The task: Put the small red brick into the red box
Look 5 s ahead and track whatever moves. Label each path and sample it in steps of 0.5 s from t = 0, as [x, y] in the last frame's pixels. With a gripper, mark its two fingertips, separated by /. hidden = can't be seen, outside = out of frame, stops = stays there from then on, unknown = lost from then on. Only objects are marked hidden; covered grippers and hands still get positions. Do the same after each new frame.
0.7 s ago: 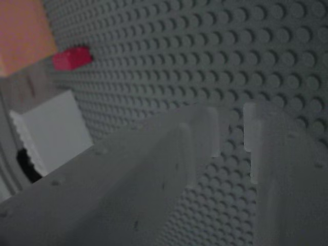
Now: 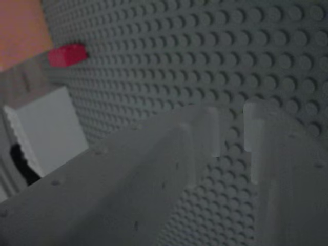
small red brick: [68, 55] [114, 45] [159, 34] [172, 51] [177, 75] [191, 79] [204, 82] [212, 85] hidden hidden hidden
white robot gripper: [225, 129]/[245, 126] [185, 126]/[245, 126] [145, 123]/[245, 126] [128, 122]/[245, 126] [117, 121]/[245, 126] [142, 123]/[245, 126] [168, 126]/[245, 126] [182, 127]/[245, 126] [177, 125]/[245, 126] [173, 124]/[245, 126] [189, 126]/[245, 126]

